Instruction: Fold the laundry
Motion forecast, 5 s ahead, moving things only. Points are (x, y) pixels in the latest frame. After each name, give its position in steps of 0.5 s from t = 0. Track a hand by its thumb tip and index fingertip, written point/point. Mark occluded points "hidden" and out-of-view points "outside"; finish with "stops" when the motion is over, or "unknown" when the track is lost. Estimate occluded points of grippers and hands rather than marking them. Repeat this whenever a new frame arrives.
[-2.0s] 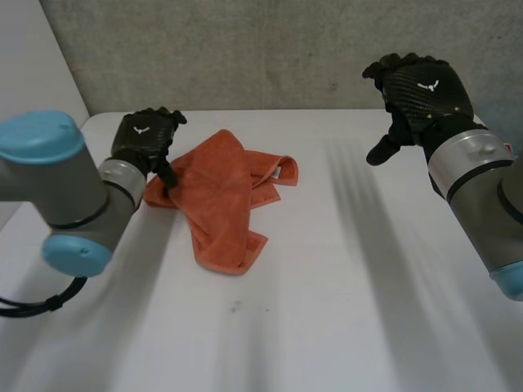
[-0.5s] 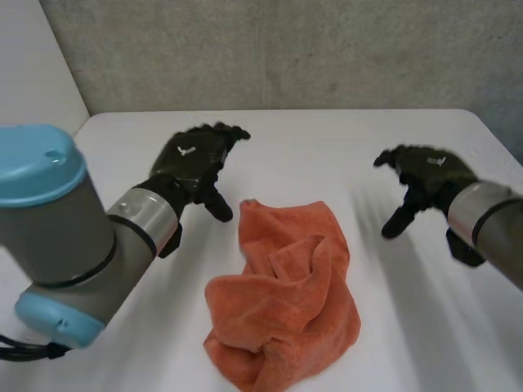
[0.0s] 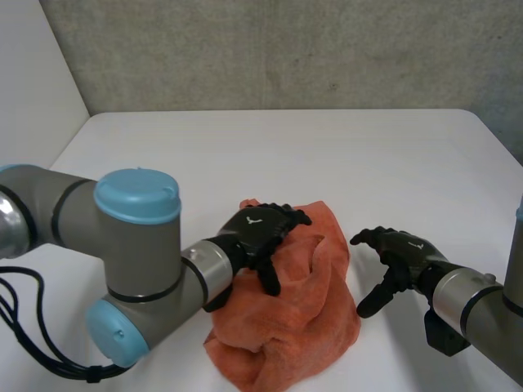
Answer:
orange towel: (284, 296) (284, 296) (265, 283) (259, 162) (258, 120) (265, 194) (272, 268) (279, 256) (286, 243) (295, 234) (315, 229)
left robot hand: (275, 292)/(310, 223) (297, 279)/(315, 255) (236, 218)/(257, 184) outside outside outside (172, 243)/(189, 143) (179, 252)/(200, 160) (186, 260)/(212, 176) (195, 266)/(223, 198) (211, 250)/(229, 222)
right robot hand: (361, 313)/(352, 242) (395, 301)/(387, 230) (313, 289)/(306, 223) (326, 116)/(317, 85) (342, 51)/(327, 32) (362, 152)/(338, 104) (382, 252)/(348, 177) (377, 238)/(350, 177) (371, 225)/(352, 177) (375, 216)/(362, 178) (416, 211)/(408, 176)

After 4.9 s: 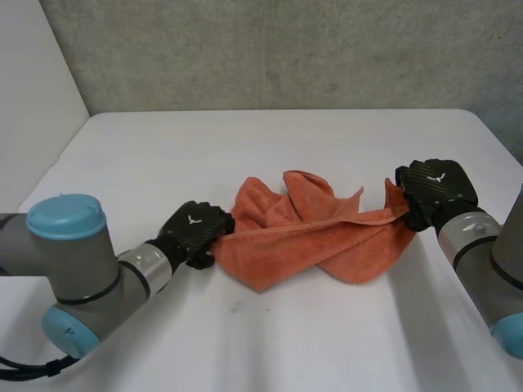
orange towel: (311, 234) (309, 214) (240, 187) (255, 103) (264, 162) (274, 220) stops
left robot hand: (212, 261)/(230, 231) (203, 209)/(219, 181) (163, 138)/(178, 107) (125, 55)/(134, 29) (150, 169)/(169, 122) (176, 283)/(203, 216) (168, 241)/(192, 190) (153, 261)/(192, 206) (155, 245)/(193, 192) (138, 254)/(186, 212) (129, 269)/(179, 237)
right robot hand: (409, 219)/(400, 185) (439, 182)/(433, 147) (449, 164)/(434, 128) outside outside (437, 198)/(433, 171) (390, 247)/(370, 189) (387, 266)/(364, 210) (383, 268)/(360, 212) stops

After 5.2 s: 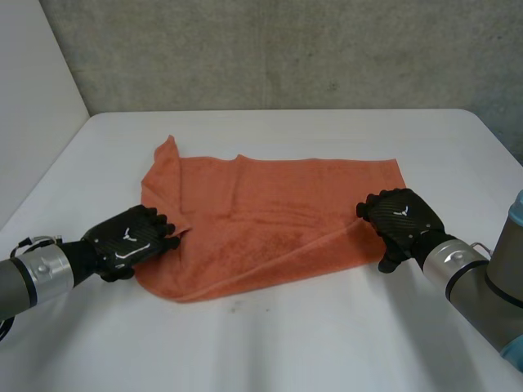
left robot hand: (131, 273)/(178, 243) (133, 261)/(168, 241) (125, 248)/(149, 234) (112, 233)/(134, 218) (104, 217)/(123, 200) (96, 200)/(113, 181) (99, 203)/(115, 185) (102, 206)/(118, 188) (99, 209)/(114, 190) (104, 225)/(118, 206) (107, 235)/(119, 217)
right robot hand: (382, 269)/(359, 214) (383, 269)/(360, 214) (384, 255)/(361, 203) (393, 235)/(370, 185) (406, 218)/(385, 169) (418, 200)/(400, 154) (410, 204)/(396, 171) (402, 208)/(391, 188) (421, 222)/(411, 210) (431, 258)/(421, 239) (422, 295)/(402, 260)

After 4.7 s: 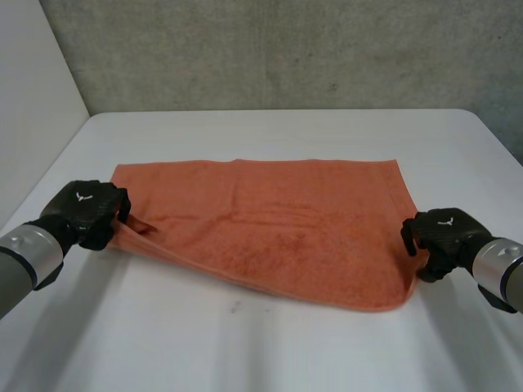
orange towel: (272, 225) (269, 221) (269, 221) (268, 214) (268, 151) (269, 75) (269, 86) (269, 155) (269, 225) stops
left robot hand: (110, 235)/(124, 217) (104, 235)/(116, 217) (103, 234)/(114, 218) (109, 236)/(122, 217) outside outside outside outside (146, 265)/(184, 202) (132, 275)/(184, 237) (116, 271)/(158, 238)
right robot hand: (422, 274)/(412, 252) (422, 309)/(395, 265) (415, 296)/(399, 265) (434, 248)/(425, 226) outside outside outside outside (437, 238)/(432, 222) (436, 243)/(431, 228) (437, 247)/(431, 232)

